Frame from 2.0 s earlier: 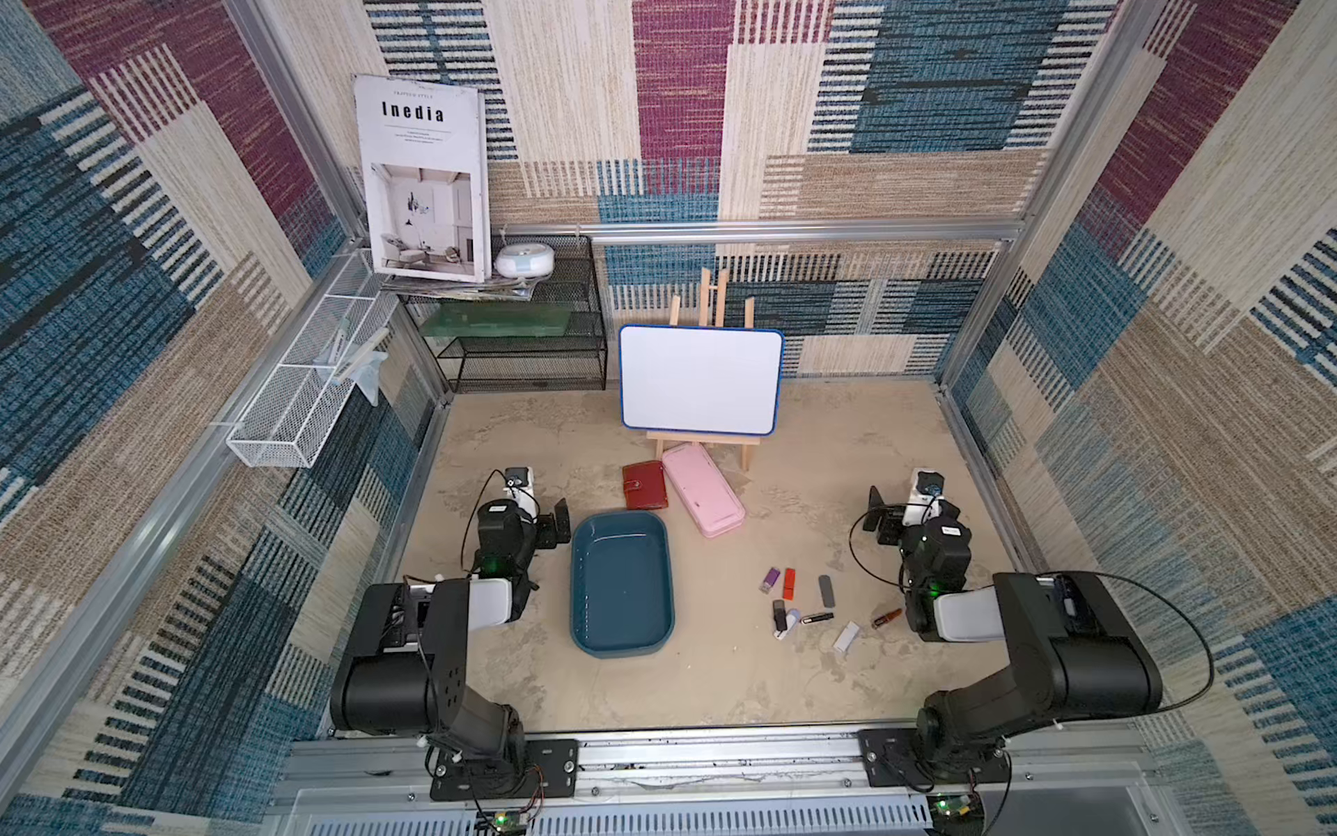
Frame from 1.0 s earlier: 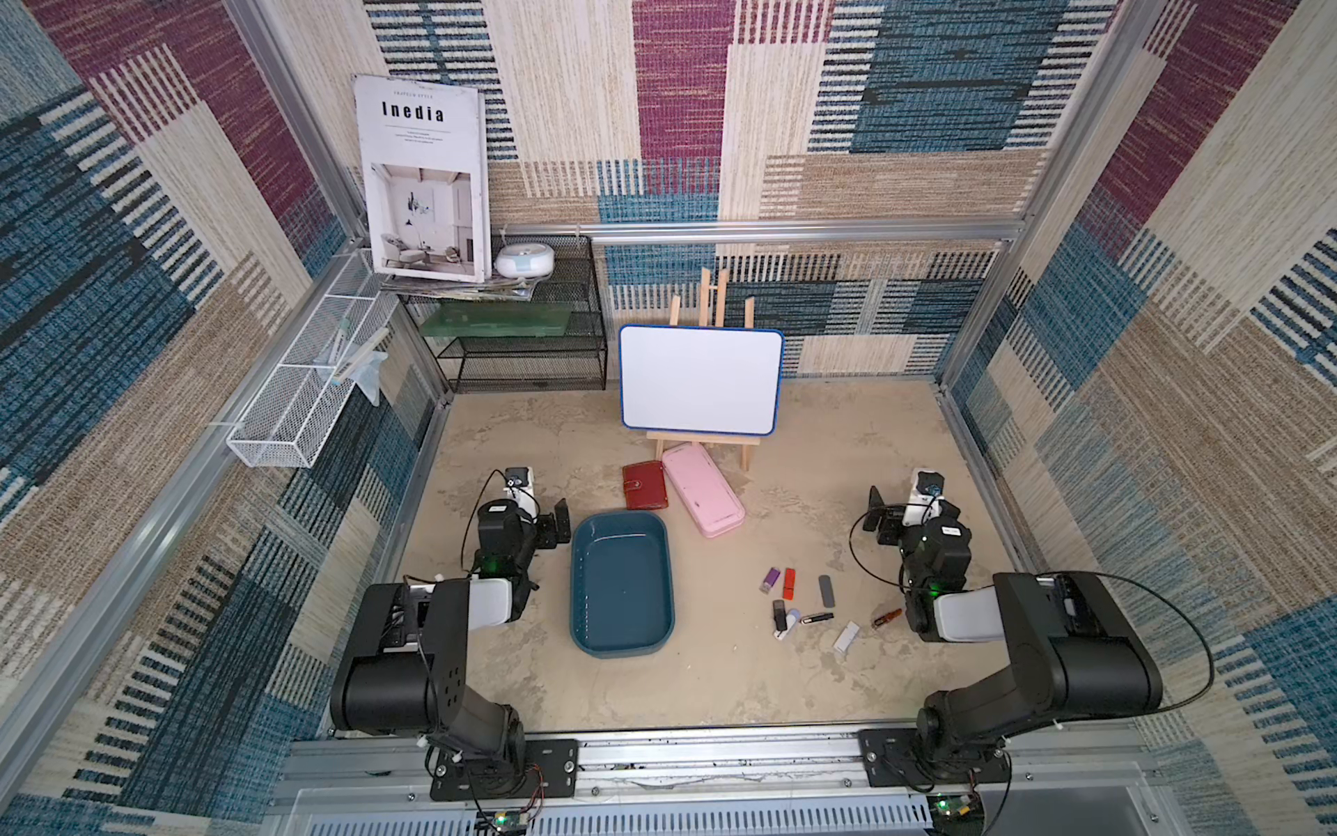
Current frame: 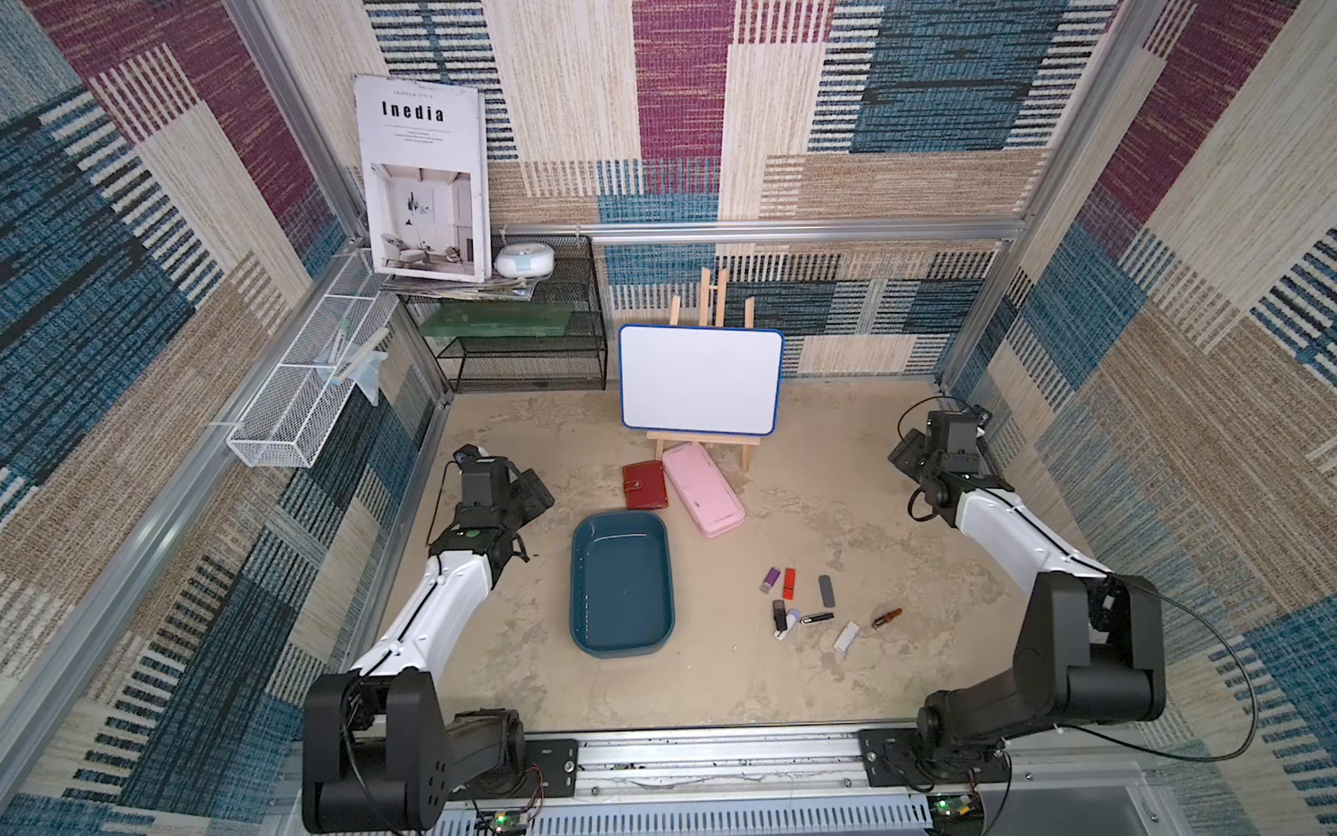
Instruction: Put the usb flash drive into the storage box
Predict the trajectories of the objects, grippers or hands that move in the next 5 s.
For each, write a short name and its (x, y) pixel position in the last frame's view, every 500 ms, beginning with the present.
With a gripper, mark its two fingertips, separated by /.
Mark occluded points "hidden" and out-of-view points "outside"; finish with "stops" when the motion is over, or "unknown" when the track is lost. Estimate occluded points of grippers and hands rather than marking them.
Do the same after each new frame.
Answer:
brown usb flash drive: (886, 617) (886, 617) (886, 617) (886, 617) (886, 617) hidden hidden hidden (593, 562) (592, 563) hidden
robot's left gripper: (503, 506)/(539, 482) (540, 527)/(579, 508) (522, 559)/(567, 544) (523, 559)/(568, 545) (523, 560)/(568, 545) (519, 559)/(564, 544) (509, 564)/(555, 547) (503, 566)/(550, 548) (504, 566)/(550, 548) (504, 566)/(550, 548) (528, 564)/(570, 553)
robot's right gripper: (907, 445)/(942, 470) (879, 538)/(910, 562) (870, 588)/(903, 611) (870, 608)/(897, 629) (885, 622)/(892, 626) (844, 549)/(850, 552) (648, 521)/(654, 521) (599, 552)/(605, 552) (589, 561)/(596, 561) (587, 554)/(605, 554) (687, 508)/(710, 503)

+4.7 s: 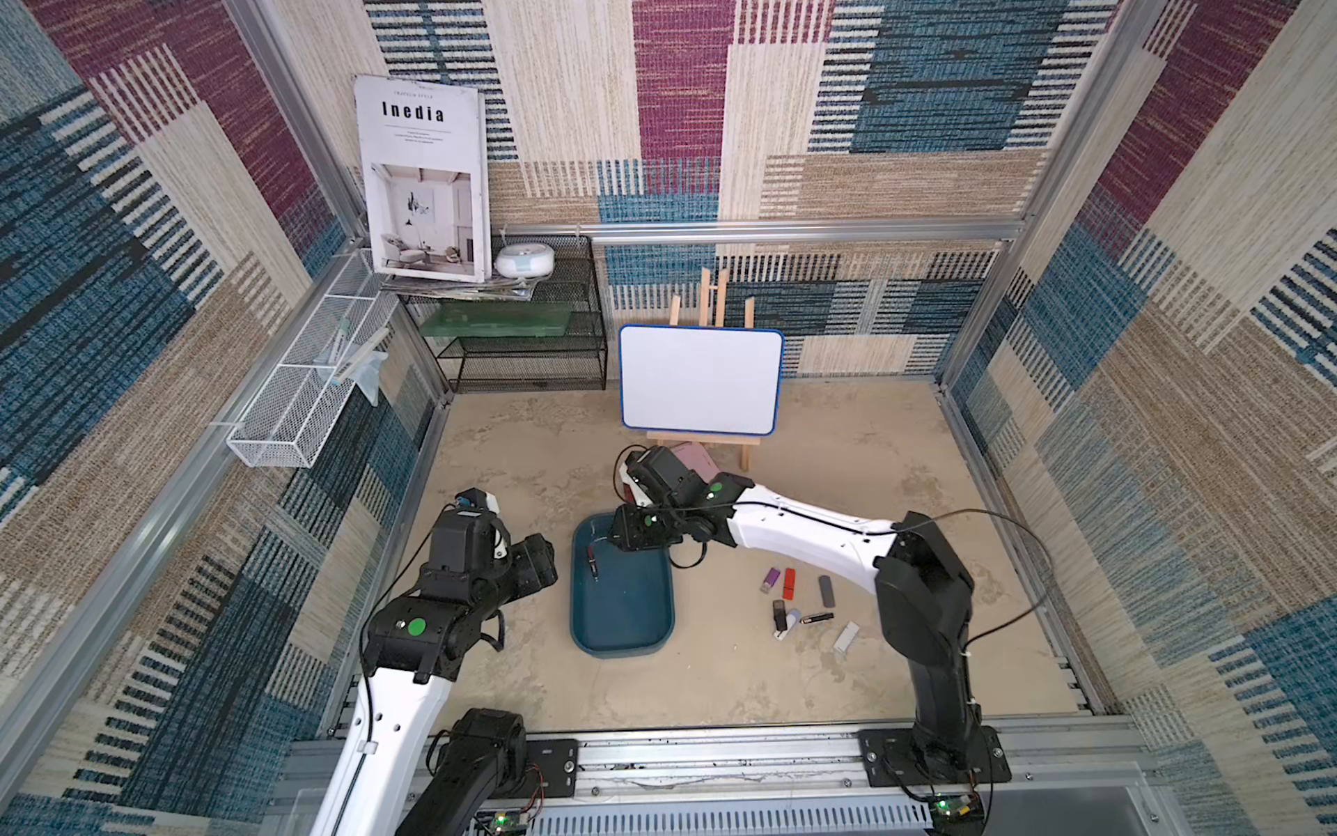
robot's left gripper: (505, 566)/(551, 548) (575, 568)/(612, 568) (712, 583)/(745, 600) (758, 568)/(785, 585) (758, 573)/(781, 586) (757, 575)/(773, 585) (761, 578)/(771, 584) (765, 577)/(774, 582) (731, 551)/(740, 555) (623, 550)/(632, 550) (618, 550)/(627, 550)
robot's right gripper: (607, 539)/(626, 537) (791, 501)/(815, 504) (847, 542)/(874, 552) stops

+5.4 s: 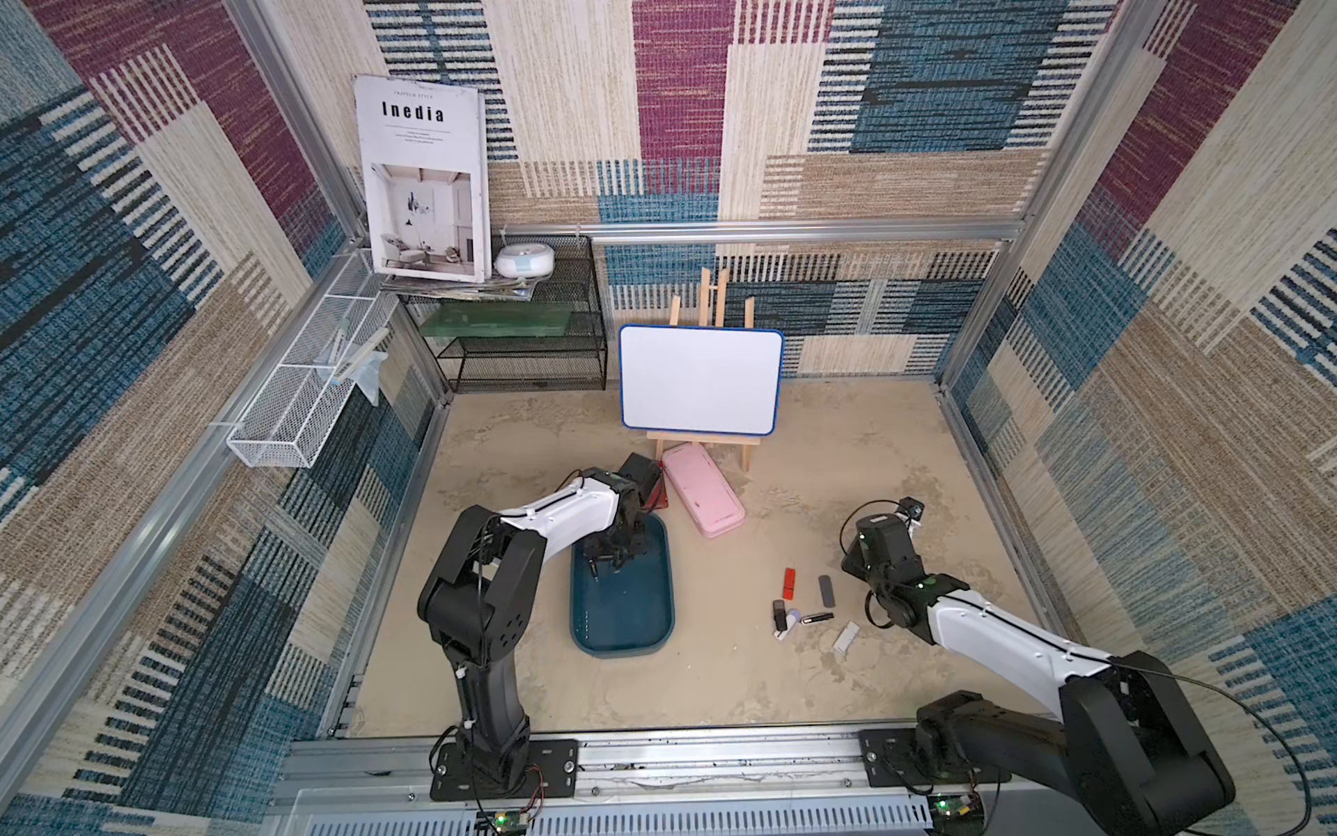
white usb flash drive: (846, 637) (846, 637) (846, 637) (846, 637) (846, 637) (846, 637) (846, 637) (846, 637) (830, 620) (752, 583) (656, 564)
robot's left gripper: (610, 554)/(619, 554) (604, 552)/(618, 551) (597, 528)/(621, 525) (573, 579)/(600, 579) (572, 578)/(600, 579) (571, 577)/(599, 579) (571, 578)/(599, 579) (571, 578)/(599, 579) (569, 577)/(597, 578) (564, 575)/(592, 575) (533, 569)/(563, 567)
robot's right gripper: (855, 541)/(880, 553) (854, 542)/(878, 554) (851, 543)/(877, 555) (845, 564)/(869, 574) (840, 610)/(866, 621) (834, 628)/(860, 638) (836, 635)/(857, 641) (837, 639)/(849, 642) (832, 621)/(841, 624) (742, 571)/(752, 572) (637, 552)/(646, 551)

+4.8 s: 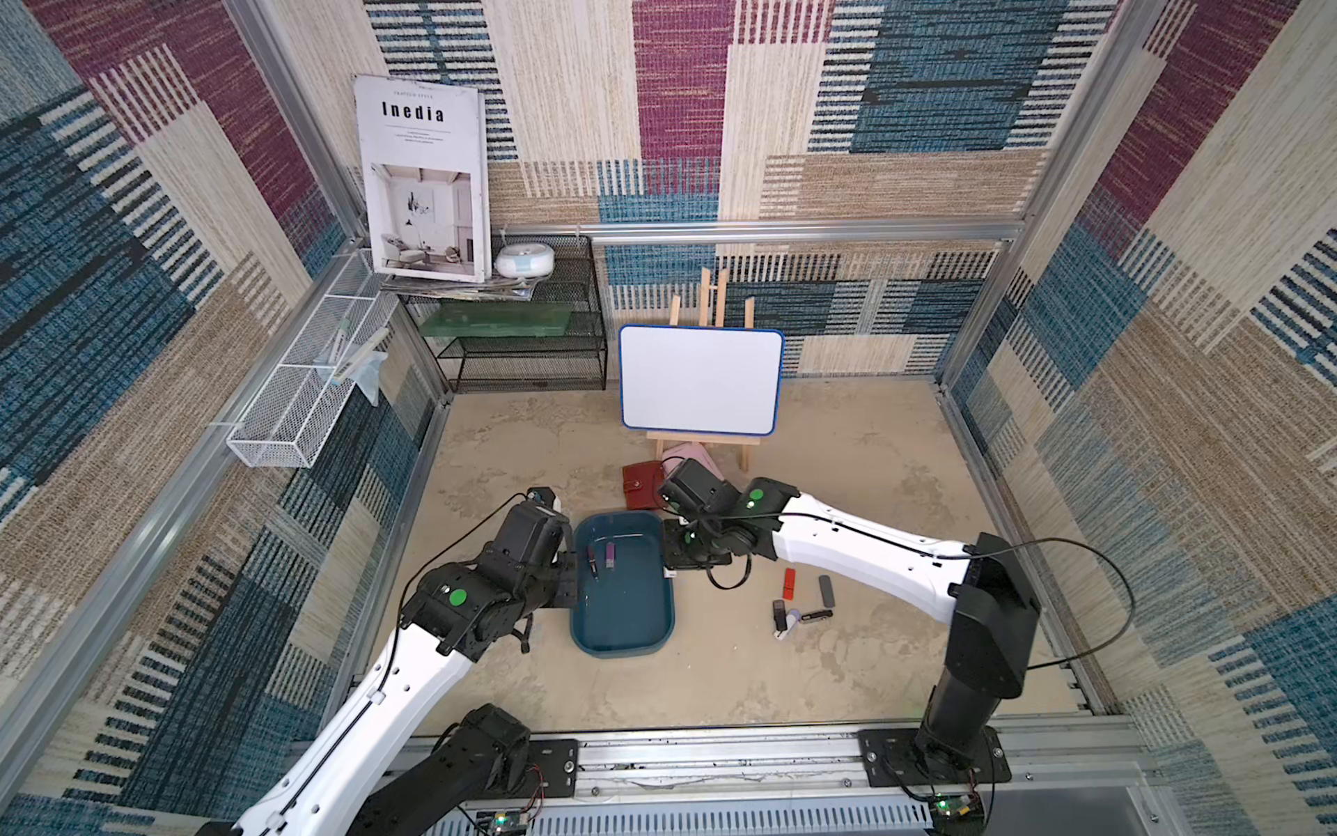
white usb flash drive: (671, 566) (635, 560) (625, 557) (629, 554) (629, 554) (629, 554) hidden (629, 554) hidden hidden hidden
robot's left gripper: (548, 569)/(578, 569) (523, 567)/(557, 564) (523, 567)/(557, 563) (524, 567)/(559, 564) (524, 567)/(559, 564) (532, 569)/(566, 568) (611, 586)/(639, 594) (740, 586)/(767, 598) (779, 579)/(804, 589) (779, 583)/(801, 591) (780, 585)/(787, 588)
robot's right gripper: (664, 556)/(674, 556) (616, 550)/(625, 549) (619, 554)/(628, 554) (620, 552)/(636, 551) (619, 539)/(636, 538) (699, 514)/(722, 512) (850, 531)/(877, 540) (875, 547)/(900, 562) stops

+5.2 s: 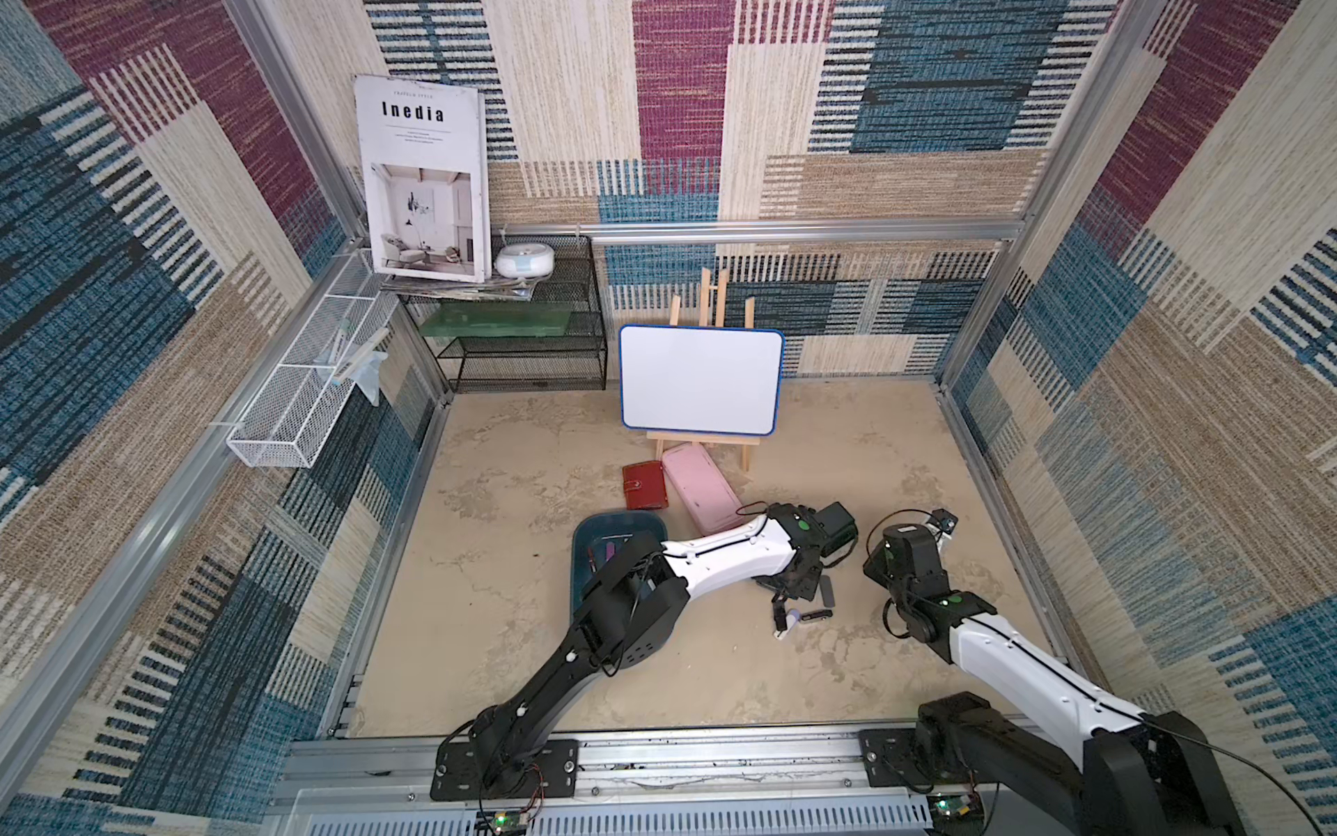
gray usb flash drive: (825, 591) (825, 591) (825, 591) (825, 591) (825, 591) (825, 591) (825, 591) (825, 591) (825, 591) (820, 585) (805, 570)
robot's left gripper: (780, 584)/(788, 587) (765, 554)/(773, 557) (638, 557)/(647, 556) (642, 558)/(650, 557) (645, 559)/(653, 558) (640, 559)/(658, 557) (615, 535)/(641, 534) (563, 577)/(595, 580) stops
robot's right gripper: (880, 545)/(905, 562) (880, 546)/(905, 562) (879, 547)/(904, 563) (878, 547)/(904, 563) (878, 548)/(904, 564) (878, 548)/(903, 564) (863, 539)/(889, 552) (818, 566)/(844, 572) (818, 591)/(842, 595) (814, 587)/(830, 589) (802, 566)/(812, 567)

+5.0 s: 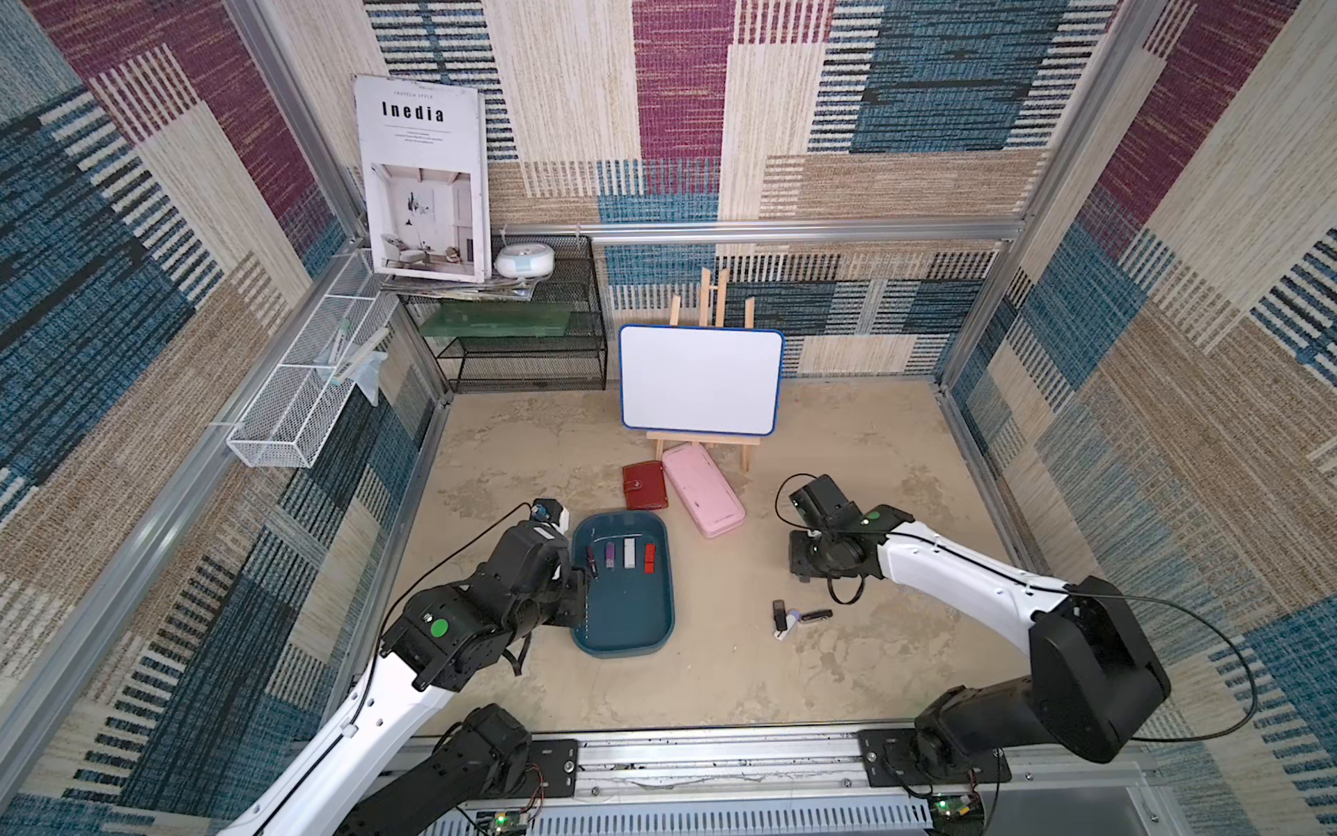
gray usb flash drive: (804, 568) hidden hidden hidden (589, 612) (589, 612) hidden hidden hidden hidden hidden
robot's left gripper: (556, 577)/(589, 580) (535, 571)/(574, 572) (532, 571)/(572, 570) (533, 571)/(573, 570) (533, 571)/(573, 570) (534, 571)/(575, 571) (604, 588)/(633, 593) (736, 605)/(763, 612) (772, 604)/(797, 609) (771, 611)/(790, 616) (761, 607)/(776, 611)
robot's right gripper: (797, 561)/(807, 562) (656, 561)/(666, 561) (601, 584)/(611, 584) (582, 606)/(594, 605) (578, 597)/(600, 597) (662, 551)/(686, 553) (849, 534)/(876, 545) (876, 546)/(903, 561) stops

